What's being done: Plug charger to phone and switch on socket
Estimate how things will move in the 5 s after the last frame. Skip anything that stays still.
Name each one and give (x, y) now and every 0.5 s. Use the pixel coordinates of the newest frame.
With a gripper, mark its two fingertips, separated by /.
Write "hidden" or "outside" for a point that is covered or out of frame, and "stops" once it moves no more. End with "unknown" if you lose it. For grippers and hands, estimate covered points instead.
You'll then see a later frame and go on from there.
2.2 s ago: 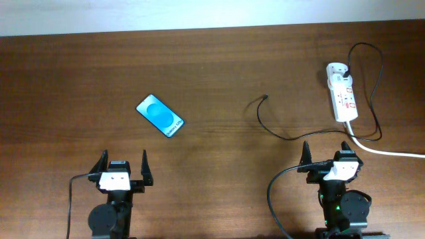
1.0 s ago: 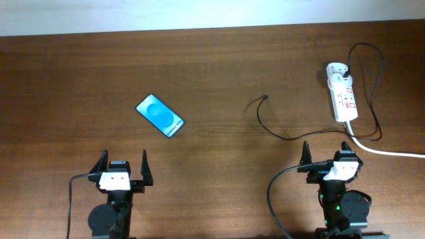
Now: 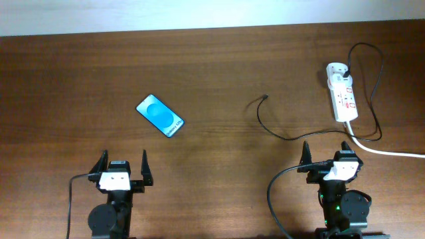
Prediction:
robot's left gripper: (107, 153)/(143, 152) (107, 153)/(143, 152) (107, 153)/(143, 152) (113, 153)/(145, 150) (111, 111)/(144, 104) (128, 102)/(160, 90) (134, 110)/(158, 91) (141, 117)/(163, 100) (147, 118)/(169, 101) (150, 124)/(172, 106) (151, 124)/(173, 106)

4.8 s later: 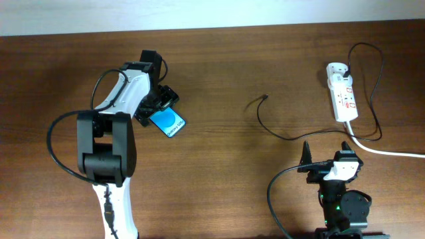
blue-screen smartphone: (162, 116) (162, 116) (162, 116) (162, 116) (162, 116) (161, 117) (162, 120) (175, 122) (191, 123) (197, 123) (198, 123)
robot's left gripper: (151, 124)/(172, 107) (151, 124)/(172, 106) (154, 129)/(174, 110) (154, 129)/(174, 110) (153, 127)/(173, 109) (154, 125)/(170, 109) (154, 128)/(171, 114) (163, 133)/(180, 118) (188, 134)/(204, 117) (195, 133)/(210, 115) (195, 133)/(210, 115)
robot's right gripper: (306, 143)/(342, 143) (306, 143)/(342, 143) (306, 143)/(342, 143) (306, 143)/(342, 143) (306, 143)/(342, 143) (306, 143)/(342, 143) (306, 143)/(342, 143) (306, 143)/(342, 143) (306, 143)/(342, 143) (283, 151)/(298, 149) (286, 146)/(299, 151)

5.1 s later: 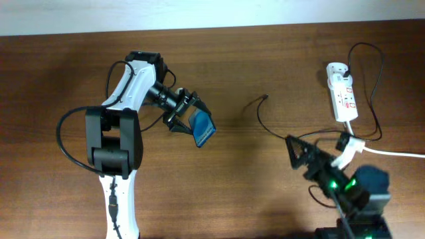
blue-screen smartphone: (199, 123) (199, 123) (199, 123) (200, 123) (200, 124) (200, 124) (209, 121) (232, 114) (241, 118) (229, 125) (205, 129)
robot's left gripper: (196, 132)/(211, 114) (196, 131)/(211, 113) (196, 131)/(211, 113) (196, 131)/(211, 113) (196, 131)/(211, 113) (196, 131)/(211, 113) (191, 130)/(210, 108) (135, 95)/(168, 95) (147, 161)/(167, 141) (189, 149)/(191, 121) (202, 133)/(202, 123)
robot's right gripper: (288, 137)/(303, 144) (204, 125)/(226, 131) (197, 121)/(220, 130) (193, 124)/(205, 129) (197, 127)/(206, 130) (200, 128)/(202, 129) (206, 128)/(207, 128) (233, 117)/(234, 117) (247, 128)/(247, 128) (228, 122)/(228, 122) (209, 132)/(209, 133)

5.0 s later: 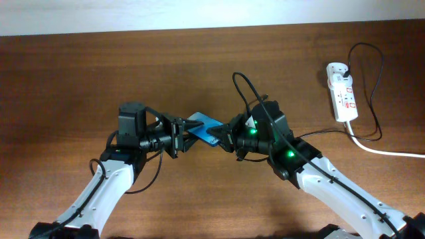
blue-screen smartphone: (205, 129) (201, 132) (201, 137) (208, 127) (211, 123) (211, 122) (211, 123) (211, 124) (211, 116) (211, 101) (211, 99)
black charger cable plug: (265, 98) (265, 98) hidden hidden hidden hidden hidden hidden hidden (230, 133) (219, 129)
robot's left gripper: (202, 133)/(202, 123) (201, 127)/(201, 125) (196, 134)/(196, 133) (210, 115)/(210, 115) (211, 118)/(211, 118) (211, 118)/(211, 118) (210, 117)/(210, 117) (210, 117)/(210, 117) (211, 113)/(211, 112) (212, 97)/(212, 97) (212, 93)/(212, 92)
robot's right gripper: (209, 132)/(209, 133) (203, 131)/(204, 134) (222, 110)/(247, 120) (254, 92)/(274, 105) (249, 95)/(271, 108) (253, 102)/(262, 107) (256, 93)/(272, 97) (255, 102)/(260, 104) (275, 104)/(275, 104) (222, 153)/(223, 153) (215, 143)/(216, 143)

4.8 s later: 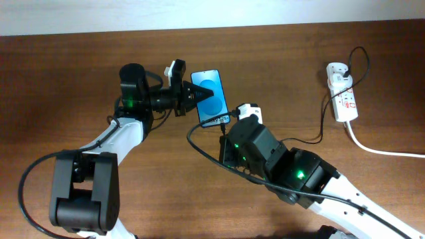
blue-screen smartphone: (211, 98) (210, 99) (208, 99) (207, 98) (207, 99) (207, 98) (205, 95) (203, 92) (202, 91) stops
black charger cable plug: (223, 127) (215, 131) (215, 133) (213, 131) (212, 131) (211, 130) (213, 129) (214, 127) (212, 125) (211, 123) (210, 122)
robot's left gripper: (212, 93)/(212, 93) (212, 95)/(212, 94) (207, 93)/(207, 92) (207, 93)/(207, 92) (209, 94)/(209, 93) (210, 95)/(210, 95) (212, 95)/(212, 95) (205, 84)/(205, 84) stops
robot's right gripper: (222, 140)/(222, 140) (214, 144)/(214, 144) (214, 146)/(215, 146) (212, 144)/(212, 144) (212, 144)/(212, 144) (211, 144)/(212, 144) (213, 134)/(214, 134) (208, 144)/(208, 144) (211, 136)/(211, 136) stops

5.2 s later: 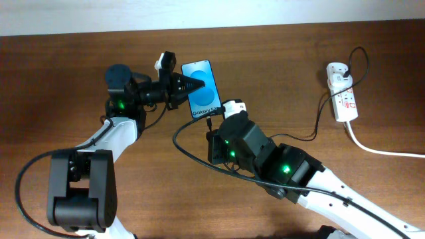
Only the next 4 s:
blue-screen smartphone: (201, 89) (201, 88) (207, 92) (206, 90) (205, 89) (226, 95) (246, 103) (240, 113) (233, 122)
black charger cable plug: (209, 121) (209, 121) hidden hidden hidden hidden (250, 140) (243, 146) (235, 151)
robot's left gripper: (204, 84)/(204, 84) (203, 84)/(203, 83) (210, 87)/(210, 87) (211, 86)/(211, 86) (210, 86)/(210, 86) (211, 89)/(211, 89) (273, 100)/(274, 100) (235, 106)/(235, 106) (230, 123)/(234, 122)
robot's right gripper: (209, 135)/(209, 135) (208, 132)/(209, 132) (201, 128)/(214, 125) (211, 147)/(225, 143) (212, 139)/(213, 139) (203, 133)/(214, 130) (292, 152)/(329, 141) (284, 143)/(324, 136) (260, 137)/(301, 131)

